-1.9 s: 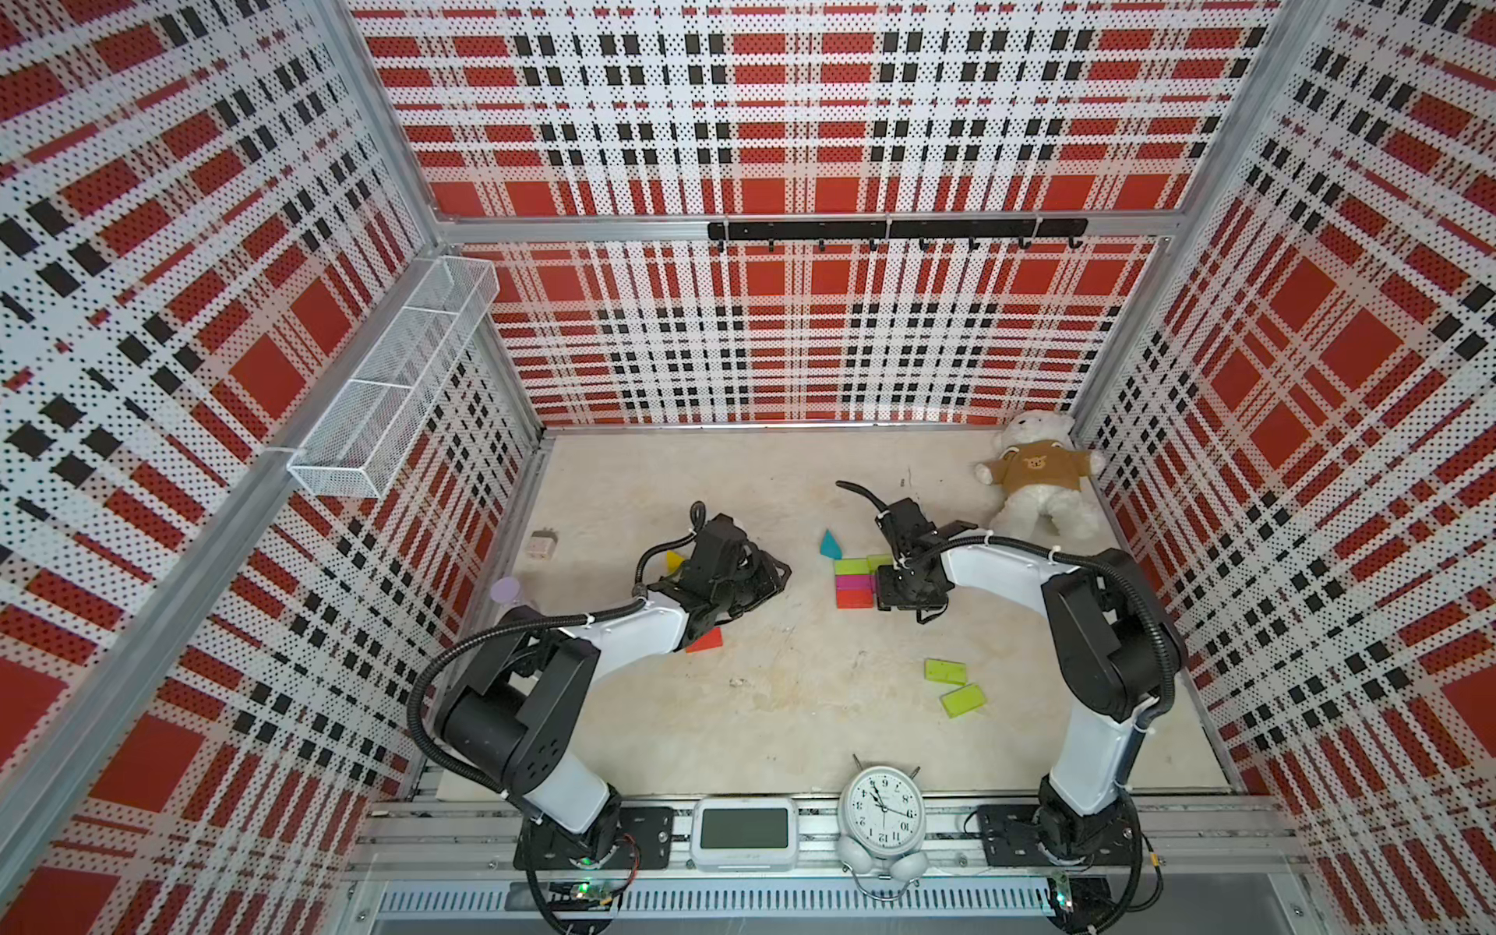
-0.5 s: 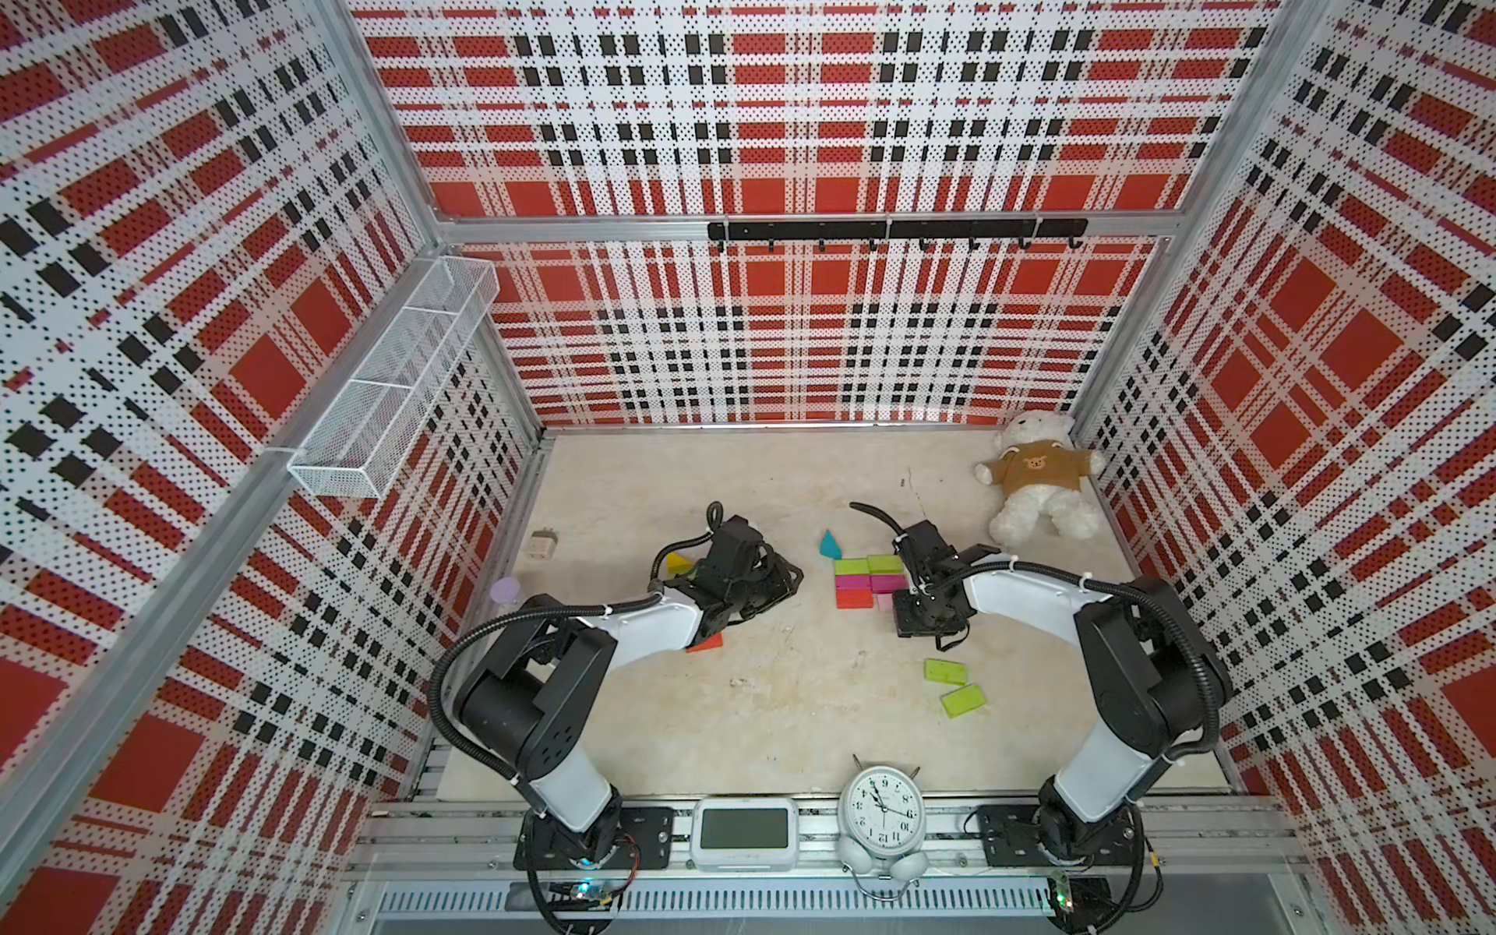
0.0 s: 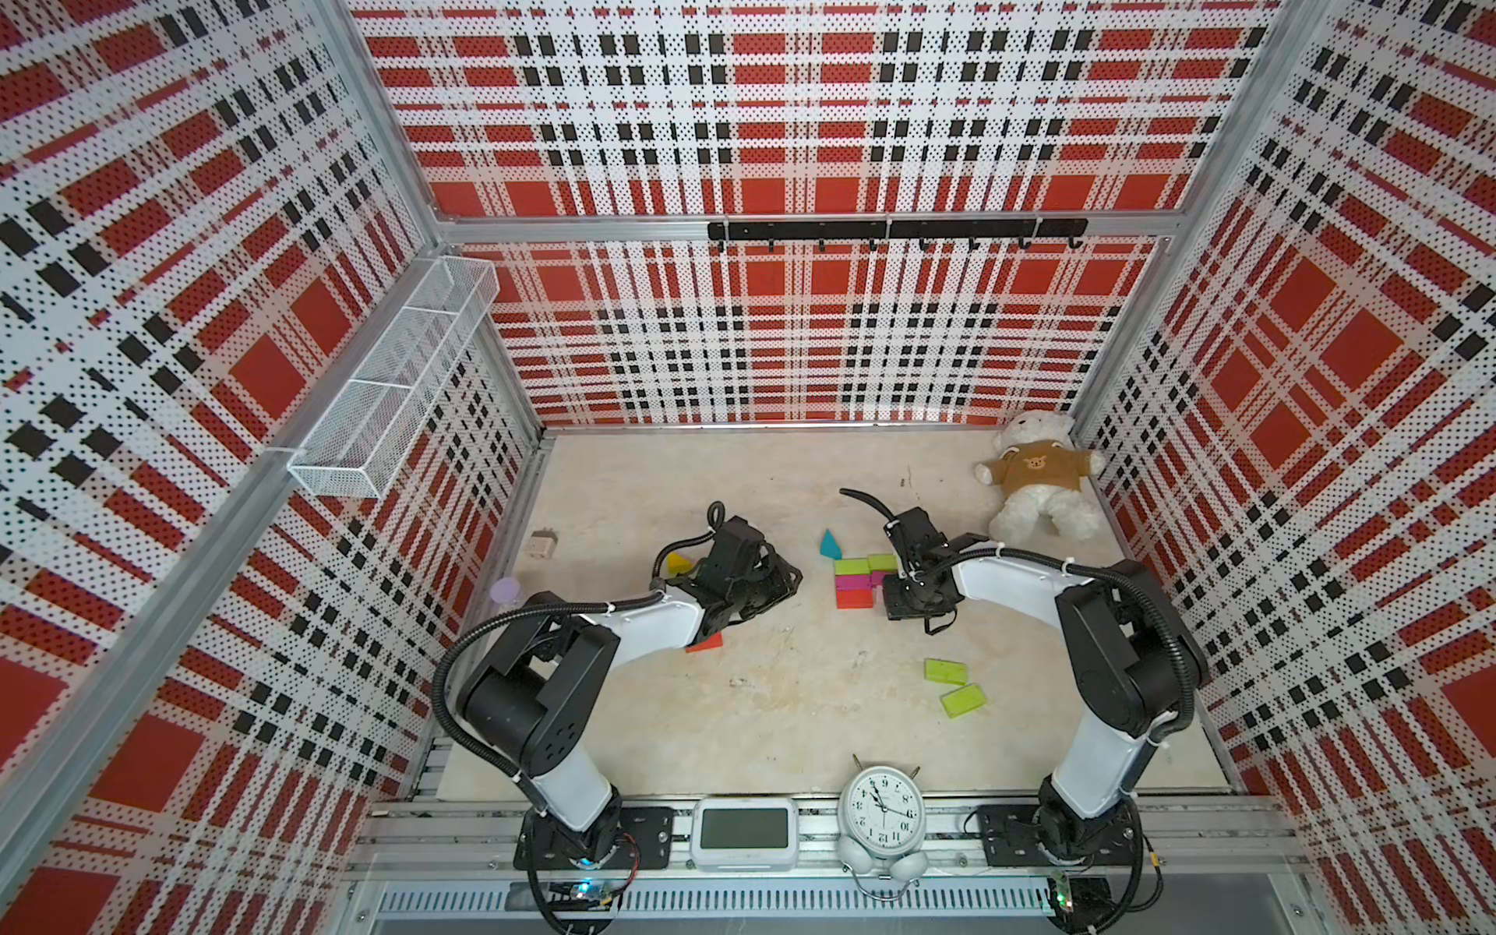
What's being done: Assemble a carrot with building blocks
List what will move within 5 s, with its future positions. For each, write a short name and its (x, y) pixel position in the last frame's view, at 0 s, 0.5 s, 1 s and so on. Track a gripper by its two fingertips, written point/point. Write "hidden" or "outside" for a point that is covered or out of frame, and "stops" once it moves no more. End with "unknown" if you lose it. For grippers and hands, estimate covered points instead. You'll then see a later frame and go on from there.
robot's left gripper: (787, 584)/(802, 575) (787, 586)/(801, 577) (800, 582)/(814, 574) (810, 587)/(823, 580) (814, 591)/(827, 584) (815, 592)/(828, 585) (815, 592)/(828, 586) (815, 593)/(828, 587) (816, 594)/(828, 587) (813, 592)/(826, 585) (796, 574)/(814, 563)
robot's right gripper: (886, 610)/(910, 609) (885, 610)/(909, 607) (914, 605)/(940, 607) (913, 601)/(939, 604) (911, 593)/(938, 595) (909, 590)/(938, 592) (914, 574)/(942, 577) (907, 571)/(935, 574) (904, 571)/(932, 574) (912, 570)/(942, 575) (917, 630)/(962, 639)

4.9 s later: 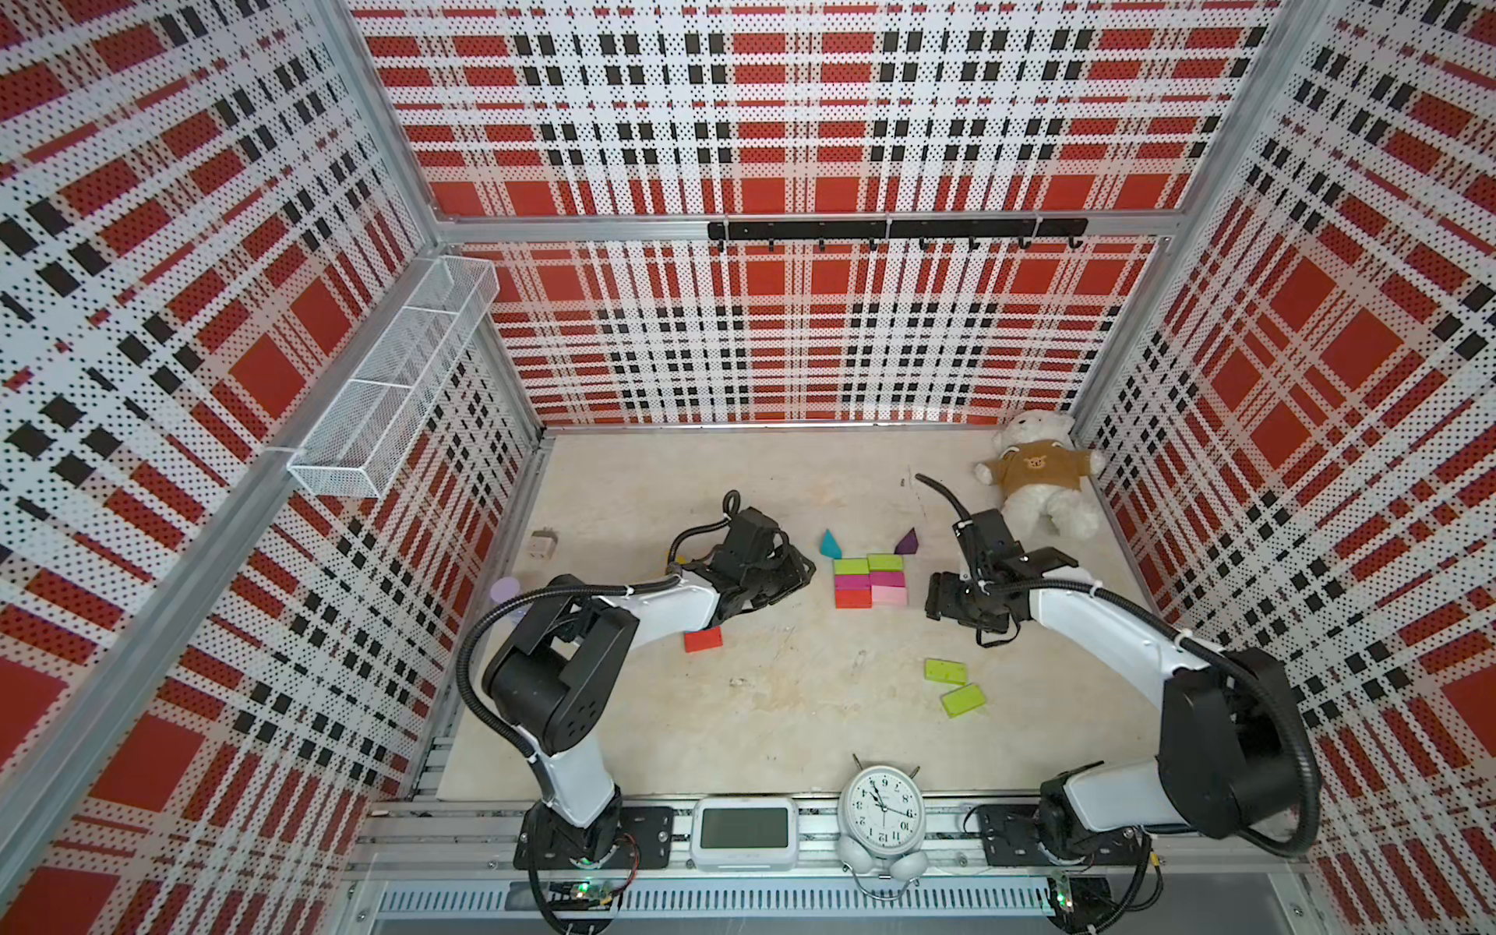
lime green rectangular block: (944, 671) (944, 671) (944, 671) hidden hidden hidden hidden (874, 615) stops
robot's left gripper: (798, 578)/(815, 567) (792, 579)/(813, 567) (792, 579)/(813, 566) (788, 574)/(809, 561) (782, 571)/(802, 558) stops
robot's right gripper: (925, 608)/(966, 618) (921, 659)/(971, 671) (925, 668)/(959, 675) (909, 649)/(943, 655) (877, 645)/(911, 647) (863, 630)/(897, 632) (859, 620)/(892, 621) (858, 614)/(891, 615) (858, 615)/(890, 615) (853, 614)/(895, 615) (876, 620)/(921, 623)

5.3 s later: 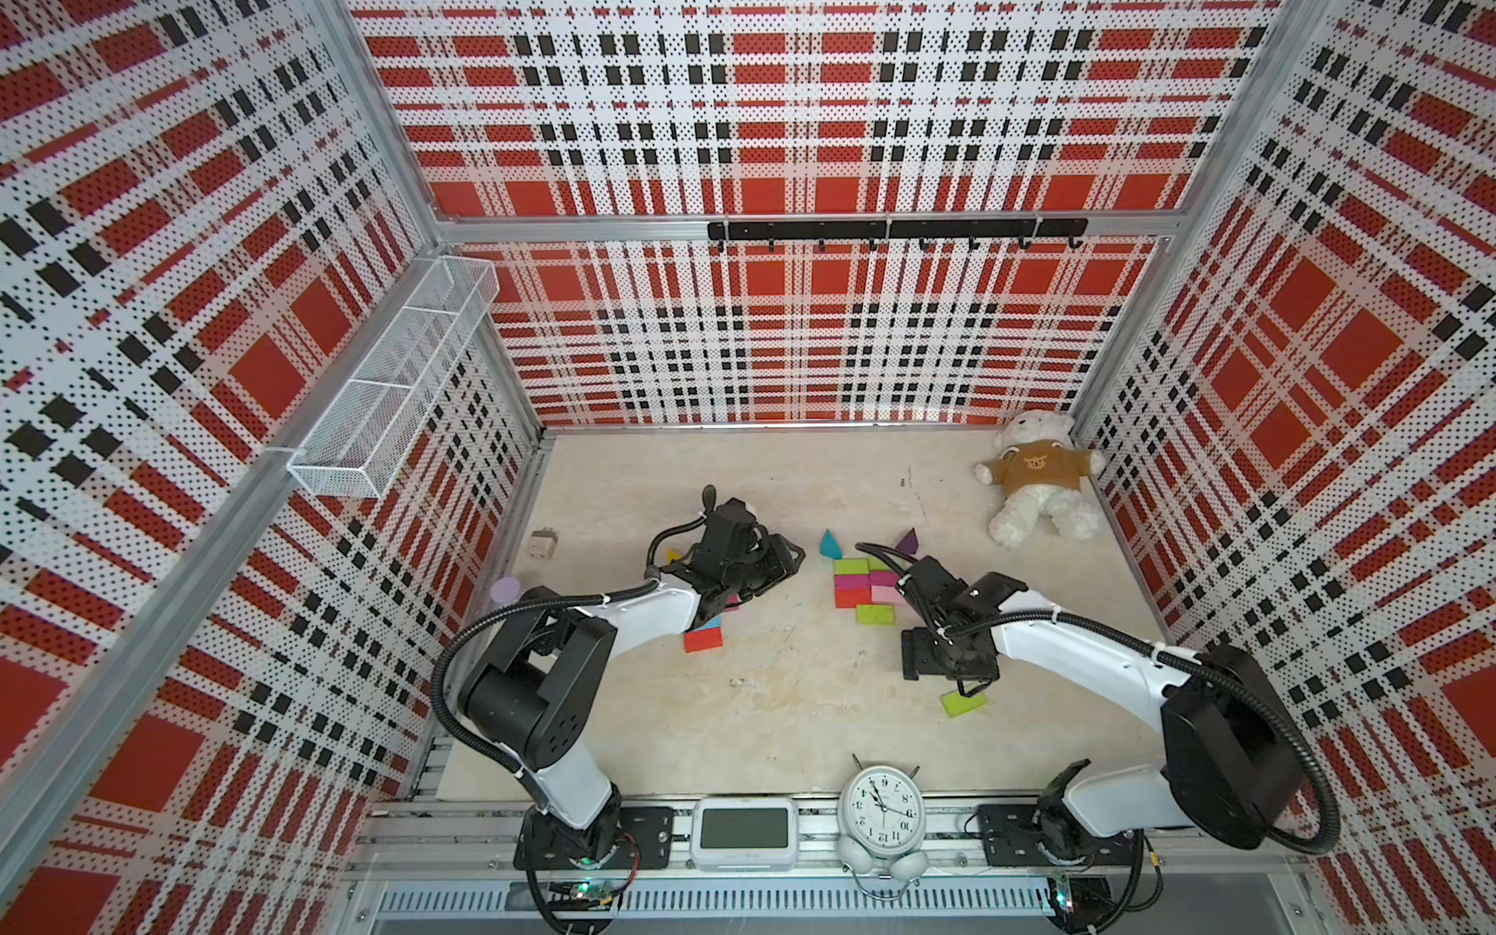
robot's right gripper: (913, 669)/(966, 670) (930, 696)/(987, 695) (941, 698)/(998, 699) (943, 704)/(999, 705) (947, 699)/(1003, 703) (945, 695)/(994, 700) (944, 690)/(992, 696) (942, 691)/(994, 694) (952, 704)/(1006, 709) (955, 702)/(1008, 708) (951, 698)/(997, 703)

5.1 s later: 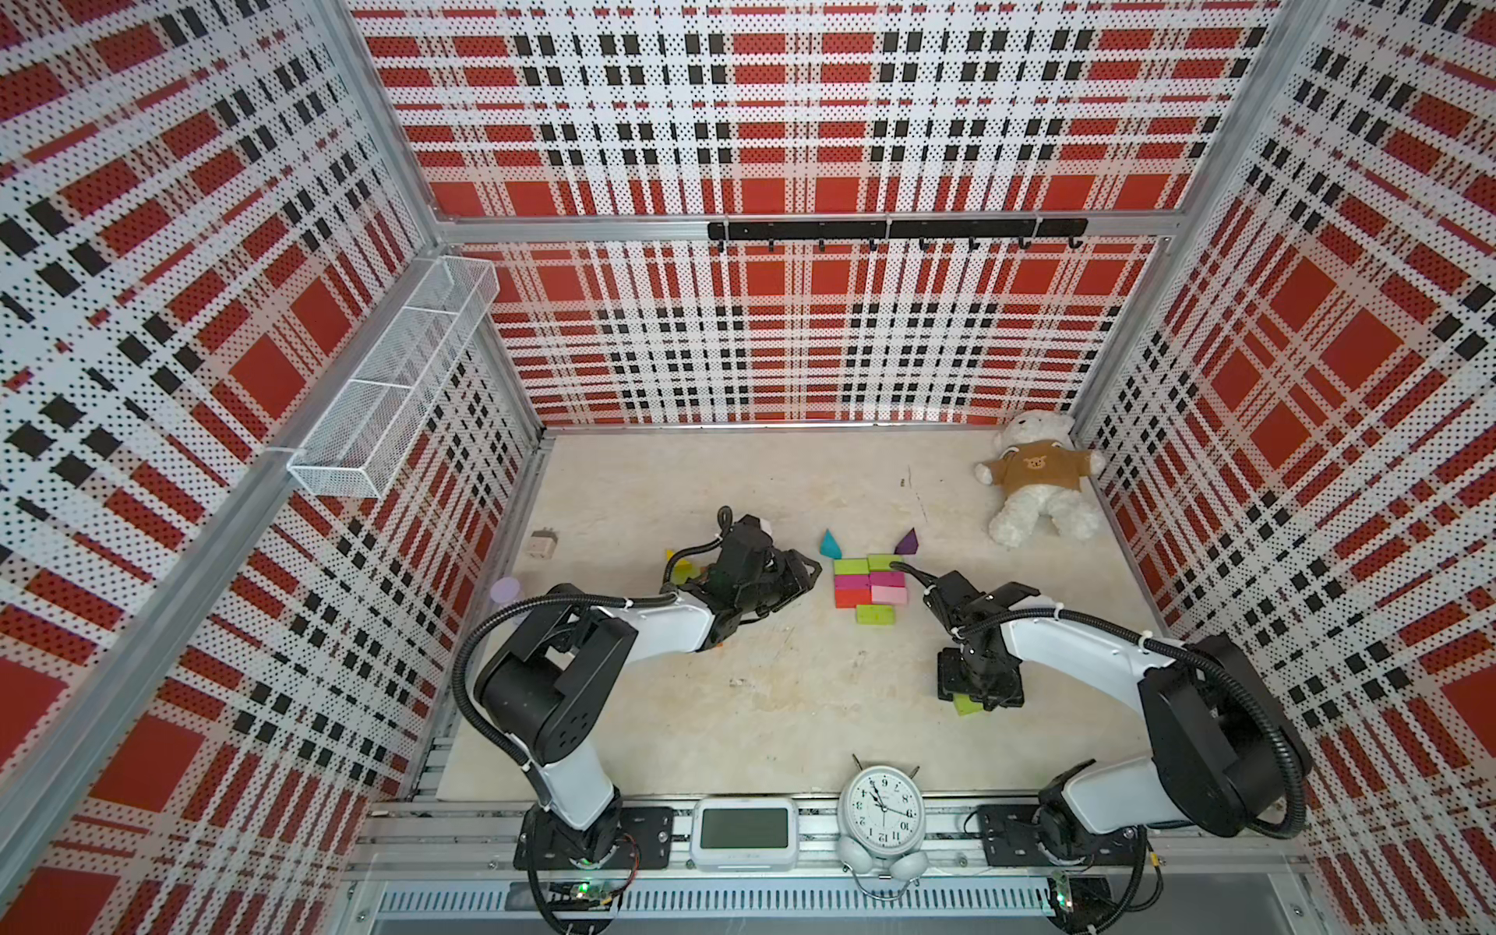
lime green rectangular block: (970, 699) (958, 686) (934, 667) (905, 647) (879, 633) (874, 633) (874, 633) hidden hidden (872, 626) (872, 626)
robot's left gripper: (801, 580)/(820, 567) (798, 581)/(817, 568) (791, 574)/(810, 561) (779, 568)/(799, 555) (774, 560)/(794, 547) (773, 561)/(793, 548) (781, 571)/(798, 561) (807, 616)/(819, 611) (806, 619)/(818, 614) (760, 580)/(807, 564) (588, 542)/(649, 520)
robot's right gripper: (950, 698)/(995, 702) (939, 686)/(980, 690) (916, 666)/(956, 669) (884, 647)/(923, 650) (858, 630)/(895, 634) (850, 629)/(894, 636) (861, 615)/(906, 625) (871, 655)/(883, 657) (855, 641)/(866, 644) (884, 575)/(927, 585) (970, 541)/(1028, 552)

